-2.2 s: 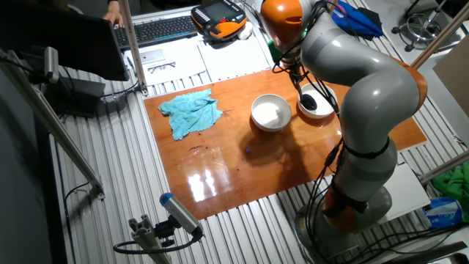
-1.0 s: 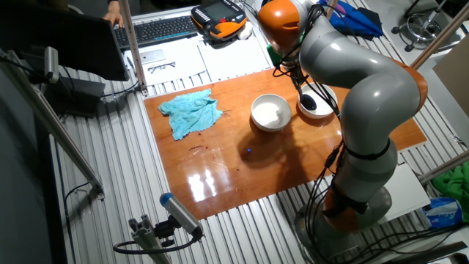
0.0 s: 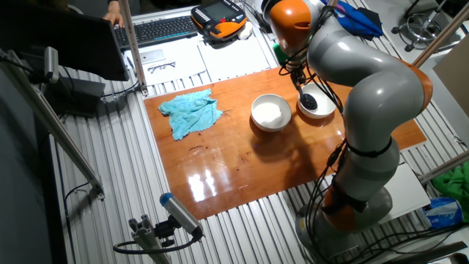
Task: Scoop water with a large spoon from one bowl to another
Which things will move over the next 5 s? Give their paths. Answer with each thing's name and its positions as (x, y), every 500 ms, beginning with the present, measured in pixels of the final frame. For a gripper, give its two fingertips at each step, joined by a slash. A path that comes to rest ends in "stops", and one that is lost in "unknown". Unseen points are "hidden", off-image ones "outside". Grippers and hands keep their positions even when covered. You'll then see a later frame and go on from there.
gripper: (295, 79)/(297, 84) (294, 80)/(296, 85) (292, 80)/(293, 86) (290, 81)/(291, 86) (289, 82)/(290, 87) stops

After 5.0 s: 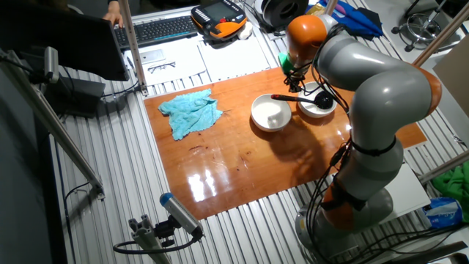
gripper: (288, 85)/(290, 90) (289, 88)/(291, 93) (290, 92)/(292, 97) (292, 93)/(294, 98) (295, 94)/(298, 100) (295, 94)/(298, 103) (294, 95)/(297, 104) (292, 94)/(296, 103) stops

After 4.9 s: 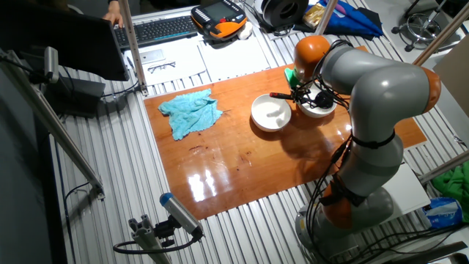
gripper: (291, 96)/(293, 101) (292, 97)/(294, 101) (292, 96)/(294, 100) (293, 95)/(295, 99) (295, 94)/(297, 98) (296, 94)/(299, 98) (298, 92)/(301, 96) (300, 89)/(302, 93) (300, 89)/(303, 93) stops

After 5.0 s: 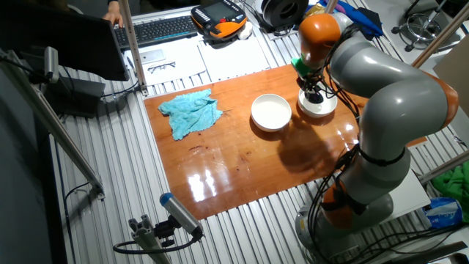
black ladle with red-tipped handle: (310, 92) (312, 95) (314, 99) (316, 101) stops
gripper: (303, 87)/(306, 91) (305, 91)/(308, 95) (306, 96)/(309, 100) (307, 97)/(310, 101) (307, 98)/(310, 102) (308, 96)/(311, 100) (307, 94)/(310, 97) (307, 96)/(311, 99) (307, 98)/(310, 101) stops

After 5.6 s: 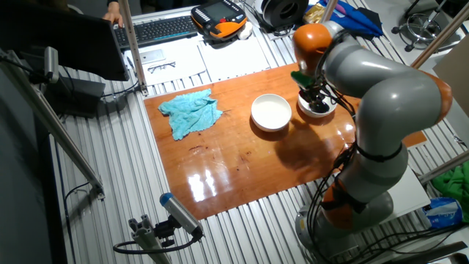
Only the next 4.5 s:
black ladle with red-tipped handle: (315, 103) (314, 101) (314, 99) (314, 98) (314, 97) (313, 94) (312, 93) (310, 92) (308, 91) (305, 89)
gripper: (306, 99)/(310, 102) (306, 96)/(310, 100) (307, 95)/(310, 99) (307, 94)/(310, 98) (307, 91)/(310, 95) (306, 90)/(309, 94) (305, 89)/(308, 93) (302, 87)/(306, 91) (300, 86)/(303, 90) (296, 85)/(300, 89)

